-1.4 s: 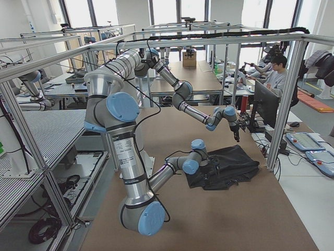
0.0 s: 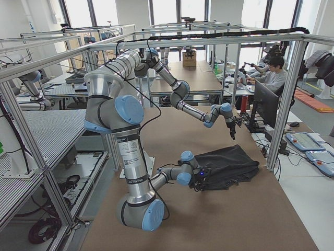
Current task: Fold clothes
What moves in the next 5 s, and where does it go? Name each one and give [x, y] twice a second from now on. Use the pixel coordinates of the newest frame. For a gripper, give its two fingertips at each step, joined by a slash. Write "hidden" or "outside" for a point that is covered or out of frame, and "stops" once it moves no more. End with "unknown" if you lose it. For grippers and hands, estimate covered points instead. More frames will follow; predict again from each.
black garment: [223, 168] [223, 168] [222, 169] [221, 169] [217, 169] [214, 170] [211, 170] stops
left gripper: [199, 191]/[201, 189] [196, 190]/[198, 188] [193, 188]/[195, 187] [190, 187]/[192, 185] [184, 185]/[187, 183] [178, 183]/[181, 181] [174, 181]/[177, 178] [176, 179]/[179, 177] [178, 178]/[181, 176] [178, 177]/[181, 174] [176, 176]/[179, 173]

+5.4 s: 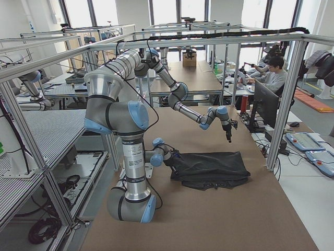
left gripper: [175, 175]/[178, 173] [174, 175]/[177, 173] [173, 175]/[175, 173] [172, 178]/[174, 176] [174, 180]/[176, 178] [182, 181]/[185, 179] [191, 182]/[193, 180] [198, 184]/[201, 182] [205, 189]/[208, 187] [212, 194]/[214, 192] [213, 181]/[215, 179]

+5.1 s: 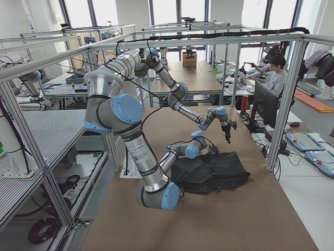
left gripper: [213, 176]/[216, 175] [220, 178]/[222, 177] [226, 180]/[228, 179] [233, 184]/[235, 182] [241, 190]/[243, 189] [229, 184]/[231, 183] [215, 178]/[218, 176] [213, 179]/[216, 177] [211, 181]/[214, 178] [209, 182]/[212, 179] [209, 182]/[212, 180]
right gripper: [229, 143]/[230, 142] [229, 143]/[230, 142] [229, 143]/[230, 142] [229, 143]/[230, 142] [229, 143]/[230, 142] [222, 141]/[224, 140] [215, 140]/[217, 138] [200, 146]/[202, 144] [184, 152]/[187, 149] [169, 157]/[172, 155] [168, 158]/[171, 155]

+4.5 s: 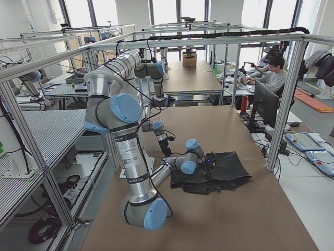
left gripper: [209, 182]/[212, 179] [209, 183]/[212, 180] [209, 183]/[212, 181] [209, 183]/[211, 181] [207, 182]/[210, 180] [202, 181]/[205, 179] [184, 185]/[187, 183] [179, 185]/[181, 183] [177, 185]/[179, 183] stops
right gripper: [168, 158]/[171, 155] [168, 158]/[171, 155] [168, 158]/[171, 156] [169, 158]/[172, 156] [170, 156]/[172, 154] [171, 153]/[173, 152] stops

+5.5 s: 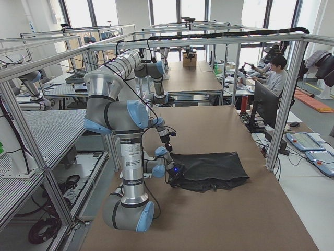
left gripper: [174, 187]/[177, 185] [176, 183]/[178, 182] [176, 181]/[178, 180] [176, 178]/[178, 177] [174, 170]/[176, 169] [184, 165]/[185, 164] [198, 161]/[200, 160] [208, 163]/[209, 162] [215, 167]/[217, 166] [214, 170]/[216, 168] [213, 173]/[215, 171]
right gripper: [170, 153]/[172, 152] [170, 153]/[172, 152] [170, 152]/[172, 151] [170, 151]/[172, 150] [169, 144]/[170, 143] [180, 139]/[181, 138] [196, 135]/[198, 134] [206, 138]/[208, 136] [213, 141]/[215, 140] [215, 144]/[217, 143] [217, 147]/[219, 145]

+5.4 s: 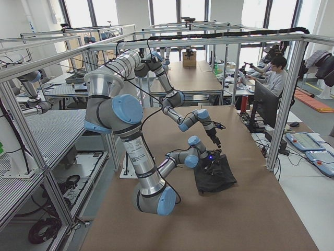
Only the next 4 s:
left gripper: [212, 176]/[215, 174] [212, 176]/[214, 174] [211, 176]/[213, 174] [210, 177]/[212, 175] [211, 175]/[213, 173] [212, 174]/[214, 172] [220, 174]/[223, 172] [229, 175]/[232, 172] [238, 176]/[240, 172]

